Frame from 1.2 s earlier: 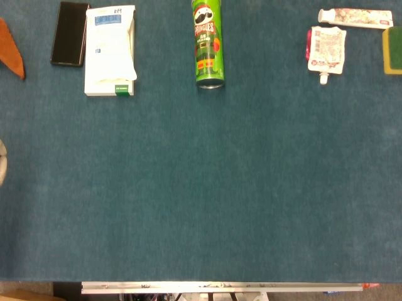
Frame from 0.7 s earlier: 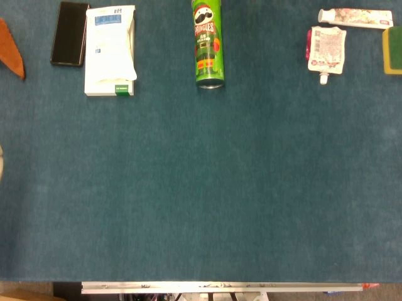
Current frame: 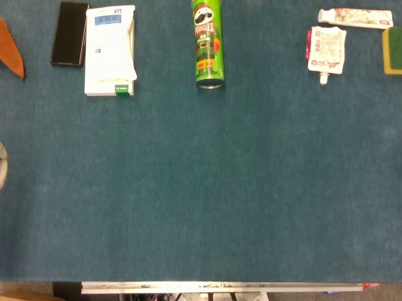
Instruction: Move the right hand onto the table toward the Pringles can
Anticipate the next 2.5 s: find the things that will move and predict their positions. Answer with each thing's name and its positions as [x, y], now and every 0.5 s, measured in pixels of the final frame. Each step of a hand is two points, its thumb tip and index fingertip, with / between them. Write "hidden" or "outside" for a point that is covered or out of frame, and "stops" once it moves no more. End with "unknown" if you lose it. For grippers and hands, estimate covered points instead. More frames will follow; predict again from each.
right robot hand: outside [384, 175]/[401, 132] [362, 188]/[379, 142] [348, 192]/[346, 162] [339, 191]/[310, 188] [338, 192]/[310, 188]

